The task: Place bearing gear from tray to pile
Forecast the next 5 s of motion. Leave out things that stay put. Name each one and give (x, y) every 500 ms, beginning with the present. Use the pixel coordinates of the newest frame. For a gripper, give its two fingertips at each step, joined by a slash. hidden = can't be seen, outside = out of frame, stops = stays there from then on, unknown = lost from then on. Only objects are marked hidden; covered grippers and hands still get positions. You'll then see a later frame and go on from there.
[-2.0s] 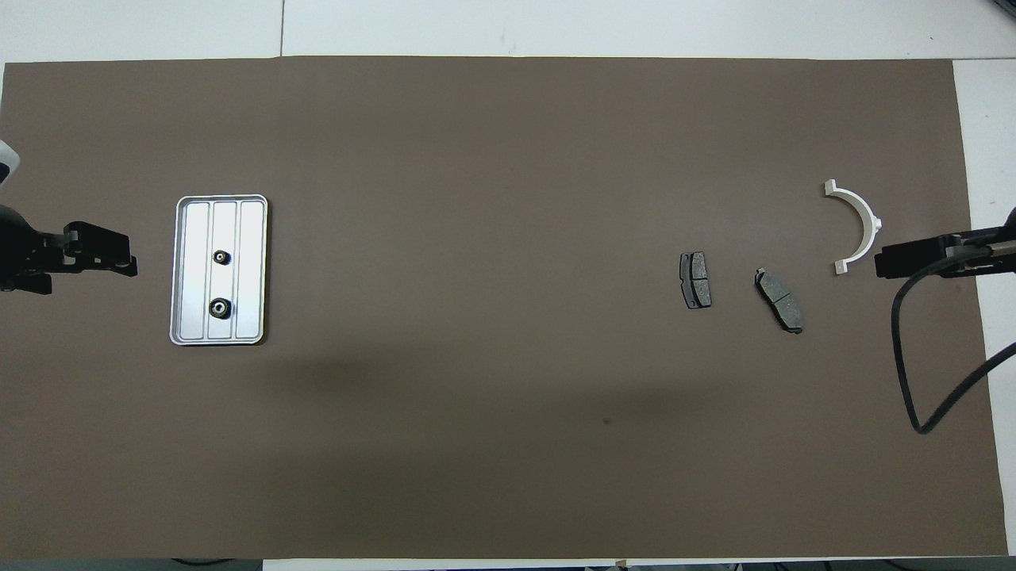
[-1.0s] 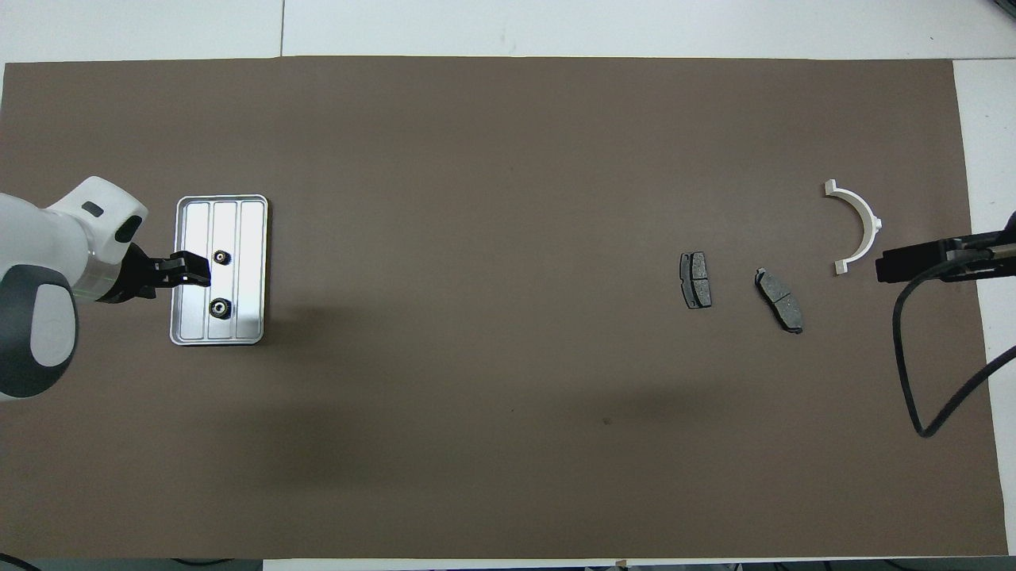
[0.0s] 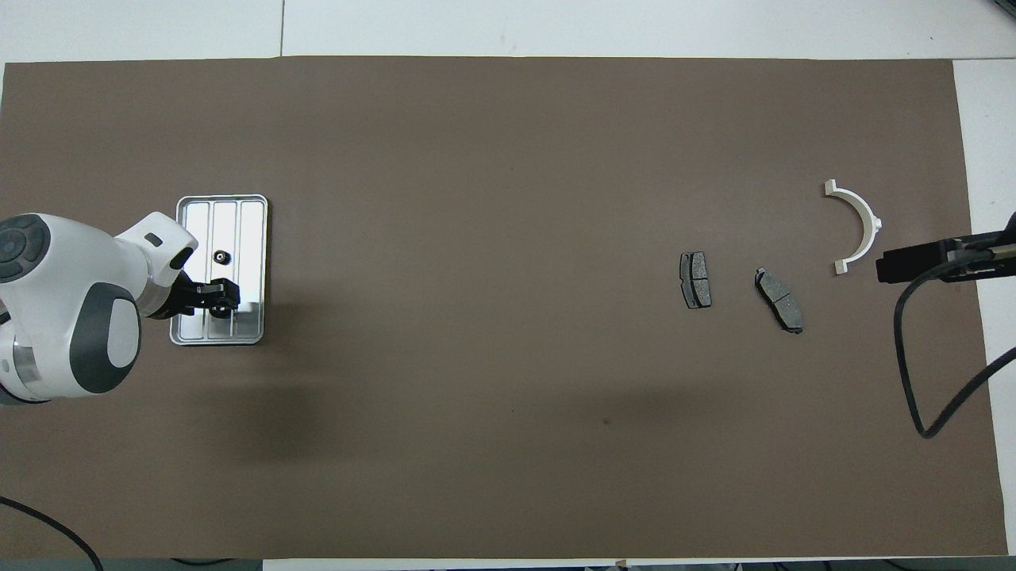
larger black bearing gear: (221, 308) (221, 308) (222, 306) (256, 265) hidden hidden hidden (467, 271) (467, 271) hidden hidden
robot's left gripper: (234, 300)/(194, 306) (235, 301)/(200, 306) (229, 303)/(208, 306) (261, 260)/(240, 267) (440, 247)/(421, 257) (477, 261)/(459, 271) (481, 265)/(462, 275) (401, 227)/(351, 256) (296, 219)/(245, 247) (249, 234)/(194, 246) (242, 242)/(196, 250)
robot's right gripper: (978, 261)/(884, 270) (977, 261)/(883, 270) (976, 261)/(882, 270) (976, 261)/(882, 270) (977, 261)/(883, 270) (976, 261)/(882, 270) (975, 262)/(881, 271) (922, 279)/(829, 275) (669, 304)/(598, 273) (529, 307)/(476, 277) (501, 281)/(452, 254)

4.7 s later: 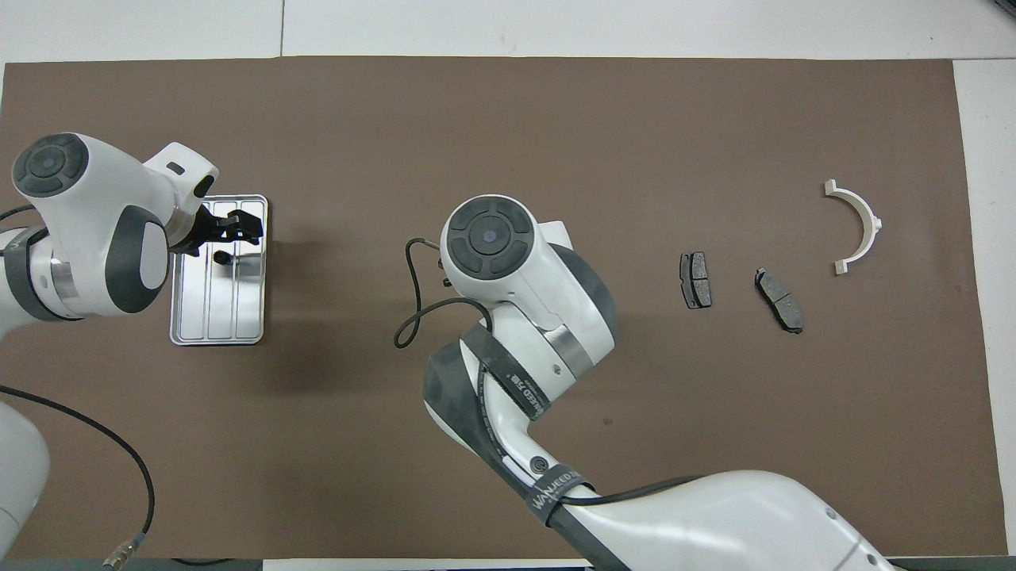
smaller black bearing gear: (222, 257) (222, 257) (222, 257) (222, 257) (222, 253) (237, 245) (296, 245) (362, 249) hidden hidden hidden
robot's left gripper: (253, 240)/(199, 250) (233, 245)/(198, 251) (233, 254)/(205, 259) (229, 255)/(215, 257) (219, 252)/(205, 255) (232, 244)/(218, 248) (290, 240)/(276, 246) (427, 263)/(415, 270) (471, 268)/(459, 275) (479, 272)/(468, 279) (480, 267)/(456, 282)
robot's right gripper: (505, 297)/(455, 269) (500, 281)/(453, 254) (497, 285)/(449, 261) (494, 292)/(448, 271) (486, 285)/(454, 270) (479, 281)/(461, 272) (555, 232)/(534, 228) (744, 160)/(719, 165) (801, 146)/(779, 153) (763, 168)/(743, 174) (750, 176)/(731, 181)

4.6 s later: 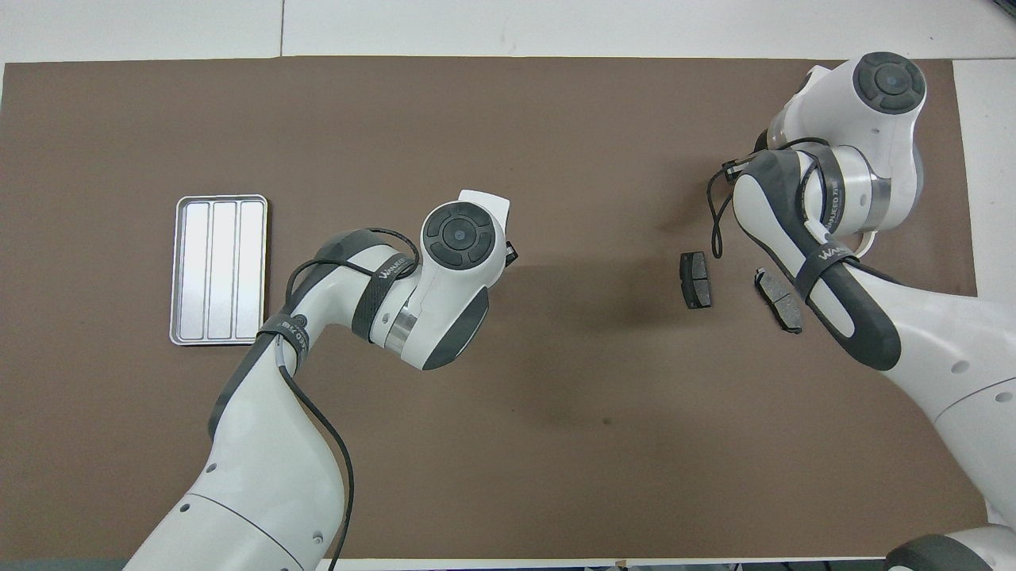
robot's left gripper: (481, 273)/(470, 280) (461, 252)/(427, 274) (238, 216)/(173, 248) (133, 265)/(55, 293) (114, 280)/(37, 304) (126, 272)/(50, 295) (129, 264)/(54, 287) (129, 259)/(55, 283) (129, 258)/(54, 282) (107, 252)/(26, 275) (106, 249)/(21, 269)
robot's right gripper: (757, 170)/(738, 176) (749, 176)/(730, 181) (718, 187)/(660, 193) (567, 260)/(509, 241) (506, 290)/(455, 267) (506, 287)/(457, 264) (504, 287)/(464, 268) (489, 278)/(476, 272) (599, 217)/(583, 215) (808, 157)/(792, 161) (789, 176)/(775, 179)

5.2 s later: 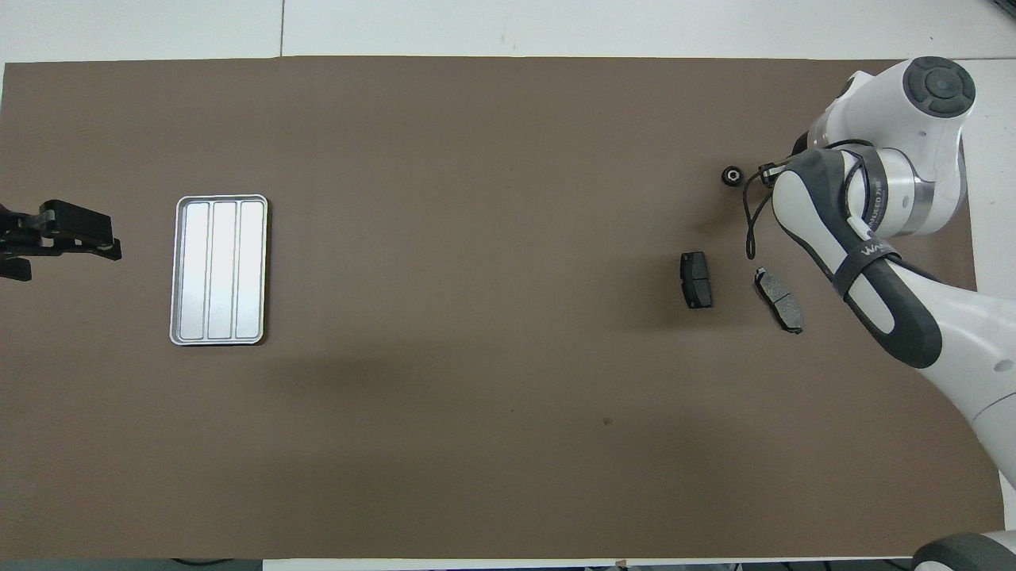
robot's right gripper: (788, 174)/(774, 178) (788, 174)/(774, 178) (801, 163)/(755, 177) (837, 145)/(774, 169) (862, 142)/(792, 168) (921, 190)/(836, 212) (975, 246)/(885, 259) (971, 247)/(880, 261) (969, 261)/(877, 267) (971, 263)/(878, 268) unknown

